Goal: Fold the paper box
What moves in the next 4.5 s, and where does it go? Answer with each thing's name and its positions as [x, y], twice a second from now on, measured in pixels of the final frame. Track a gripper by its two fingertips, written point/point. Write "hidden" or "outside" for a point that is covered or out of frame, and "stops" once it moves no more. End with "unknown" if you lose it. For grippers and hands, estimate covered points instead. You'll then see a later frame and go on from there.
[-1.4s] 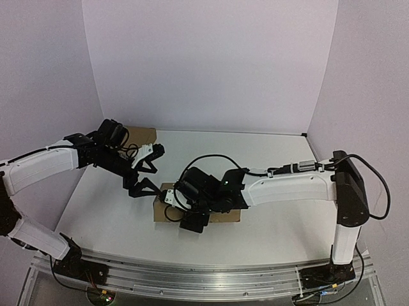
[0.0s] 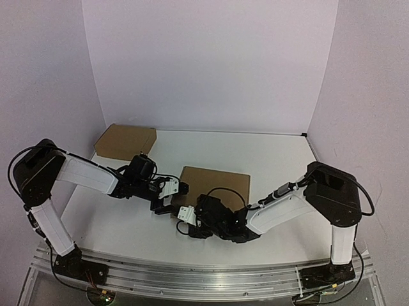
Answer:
brown cardboard box: [211, 195] [216, 190] [202, 195] [196, 195] [195, 195] [195, 191] [195, 187] stops
robot's left gripper: [180, 193]/[179, 212] [185, 187]/[186, 205] [170, 192]/[172, 214] [162, 189]/[162, 213] [153, 189]/[152, 212] [159, 195]/[157, 212] [160, 199]/[159, 207] [161, 199]/[161, 206] [157, 196]/[155, 209] [142, 174]/[144, 191]
robot's right gripper: [191, 225]/[199, 200] [190, 244]/[192, 217] [229, 204]/[247, 188] [233, 223]/[244, 203] [225, 220]/[236, 201] [223, 218]/[232, 203] [227, 208]/[231, 202] [229, 205]/[233, 200] [219, 211]/[234, 196] [260, 176]/[281, 172]

